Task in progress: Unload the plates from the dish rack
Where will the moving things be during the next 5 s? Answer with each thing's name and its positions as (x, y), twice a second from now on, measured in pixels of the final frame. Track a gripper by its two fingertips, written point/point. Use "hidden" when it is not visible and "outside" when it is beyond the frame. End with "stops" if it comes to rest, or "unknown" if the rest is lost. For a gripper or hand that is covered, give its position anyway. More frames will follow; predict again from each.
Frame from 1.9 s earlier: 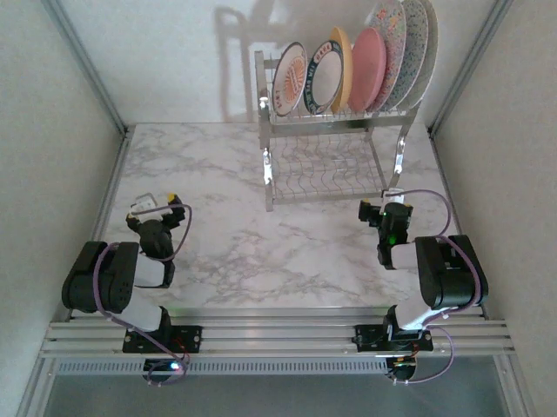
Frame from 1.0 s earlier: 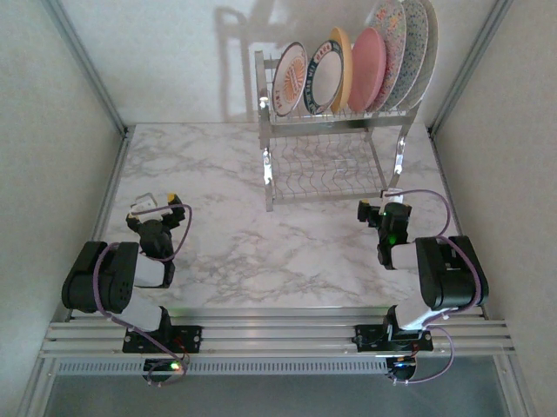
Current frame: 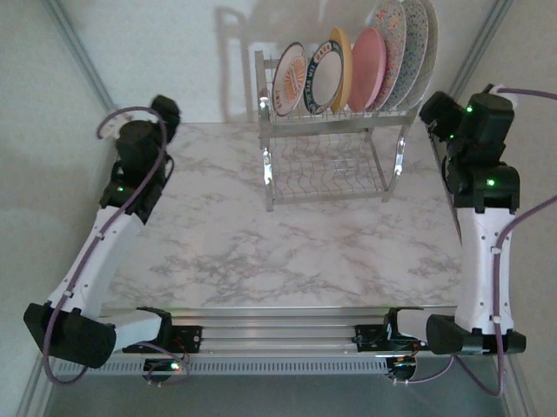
cream grid-patterned plate: (416, 51) (416, 51) (416, 51) (416, 51) (416, 51) (416, 51) (416, 48) (426, 37) (445, 26) (479, 13) (475, 14)
robot's left gripper: (147, 130)/(162, 101) (209, 138)/(236, 122) (209, 127)/(236, 116) (213, 123)/(240, 113) (216, 123)/(242, 113) (218, 121)/(244, 111) (218, 121)/(244, 111) (218, 120)/(244, 111) (217, 121)/(243, 111) (222, 116)/(247, 106) (258, 98)/(280, 89)
robot's right gripper: (441, 101)/(474, 127) (420, 107)/(455, 109) (417, 100)/(444, 99) (415, 95)/(437, 95) (417, 85)/(434, 85) (416, 82)/(422, 82) (419, 80)/(422, 80) (427, 75)/(428, 75) (447, 56)/(448, 56) (483, 44)/(485, 45) (500, 50)/(501, 50)

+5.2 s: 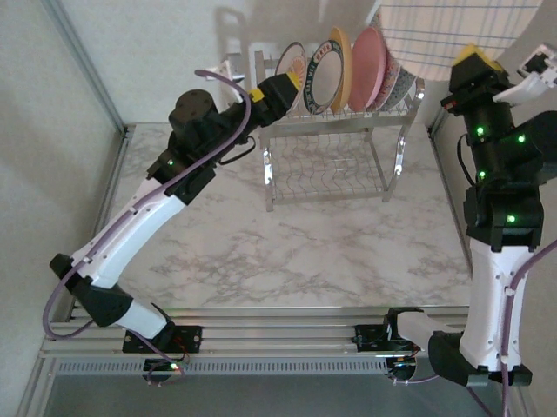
cream grid-patterned plate: (461, 19) (418, 21) (374, 22) (317, 20) (202, 4) (196, 77) (190, 149) (195, 167) (198, 168) (201, 165) (201, 163)
robot's left gripper: (277, 87)/(297, 78) (300, 70)/(315, 59) (311, 66)/(313, 63) (298, 55)/(299, 54) (193, 40)/(193, 39) (165, 134)/(164, 133) (182, 185)/(182, 184) (191, 190)/(191, 189) (191, 188)/(191, 187) (191, 182)/(191, 181) (191, 185)/(193, 174)
robot's right gripper: (468, 48)/(469, 48) (402, 54)/(402, 55) (372, 63)/(373, 63) (363, 58)/(369, 69) (313, 93)/(334, 87) (252, 159)/(279, 132) (238, 173)/(271, 139) (241, 171)/(274, 140) (236, 173)/(269, 143) (235, 172)/(269, 143) (238, 168)/(272, 142)

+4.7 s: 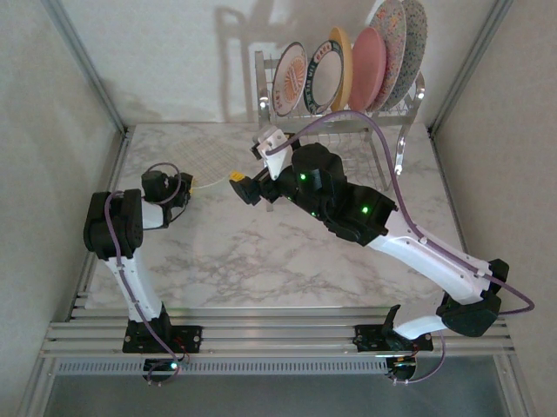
blue speckled plate: (403, 53) (403, 53) (403, 53) (403, 53) (403, 53) (403, 53) (403, 53) (403, 53) (401, 53) (406, 50) (440, 41)
robot's left gripper: (192, 183)/(192, 178) (189, 186)/(192, 172) (185, 194)/(189, 177) (179, 191)/(185, 170) (203, 131)/(214, 114) (224, 98)/(238, 89) (228, 78)/(242, 70) stops
robot's right gripper: (235, 172)/(269, 144) (239, 166)/(273, 140) (240, 164)/(274, 139) (293, 113)/(338, 95) (439, 49)/(486, 63) (418, 57)/(448, 64) (410, 63)/(431, 68) (409, 67)/(419, 69) (412, 65)/(414, 66) (413, 62)/(415, 62) (441, 43)/(442, 43)

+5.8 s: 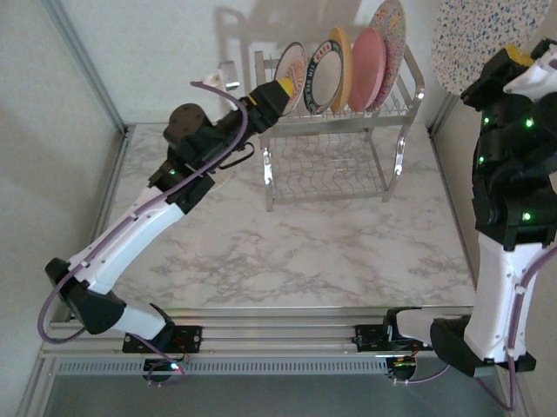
blue speckled plate: (493, 26) (440, 35) (387, 45) (351, 40) (309, 30) (194, 38) (173, 121) (185, 165) (190, 170) (193, 169) (196, 168)
robot's left gripper: (280, 90)/(291, 83) (331, 92)/(341, 86) (336, 91)/(343, 85) (332, 79)/(332, 78) (287, 60)/(287, 59) (187, 70)/(187, 69) (170, 150)/(169, 149) (181, 190)/(181, 189) (186, 194)/(186, 193) (188, 188)/(188, 187) (191, 185)/(191, 184)
robot's right gripper: (510, 48)/(511, 48) (474, 64)/(475, 65) (414, 68)/(415, 68) (403, 65)/(403, 65) (383, 67)/(399, 74) (283, 107)/(312, 89) (235, 137)/(267, 109) (234, 150)/(264, 122) (234, 150)/(265, 123) (233, 153)/(263, 125) (233, 156)/(263, 128)

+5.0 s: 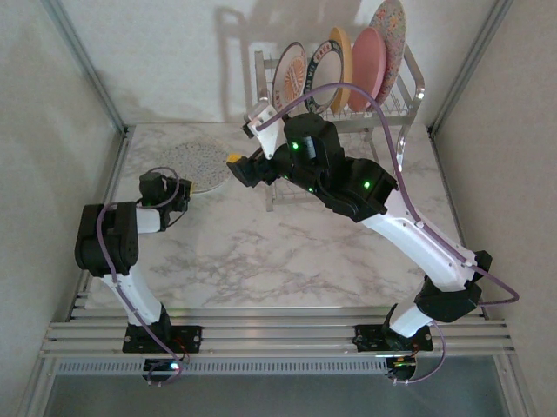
robot's left gripper: (191, 185)/(191, 184) (193, 182)/(193, 181) (194, 180)/(195, 173) (193, 185)/(196, 174) (194, 190)/(198, 178) (193, 192)/(198, 180) (190, 192)/(195, 180) (182, 177)/(186, 164) (209, 107)/(215, 94) (240, 96)/(248, 87) (246, 91)/(254, 82)
robot's right gripper: (233, 156)/(263, 128) (233, 156)/(263, 129) (233, 156)/(263, 129) (233, 156)/(264, 129) (234, 156)/(265, 129) (235, 156)/(265, 130) (236, 156)/(267, 130) (267, 124)/(305, 103) (418, 27)/(466, 37) (389, 42)/(420, 47) (394, 44)/(413, 47)

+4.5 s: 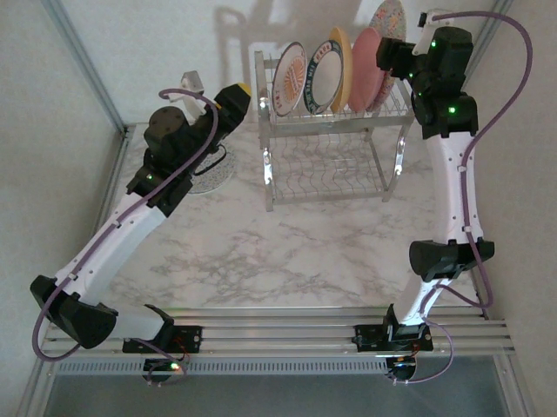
multicolored squiggle plate: (384, 55) (384, 55) (381, 54) (378, 54) (379, 50) (394, 41) (422, 32) (404, 36) (359, 47) (346, 50) (340, 50)
robot's left gripper: (240, 96)/(248, 87) (245, 91)/(254, 83) (243, 77)/(249, 69) (242, 75)/(248, 68) (241, 75)/(248, 67) (241, 69)/(247, 62) (251, 68)/(257, 61) (289, 75)/(297, 68) (301, 78)/(309, 71) (289, 79)/(300, 70) (287, 84)/(296, 74)
robot's right gripper: (389, 42)/(420, 47) (394, 44)/(413, 46) (391, 44)/(401, 45) (394, 42)/(396, 42) (396, 35)/(398, 34) (412, 20)/(415, 20) outside (450, 29)/(453, 29) (393, 41)/(394, 41) (386, 45)/(387, 46) (381, 44)/(382, 45)

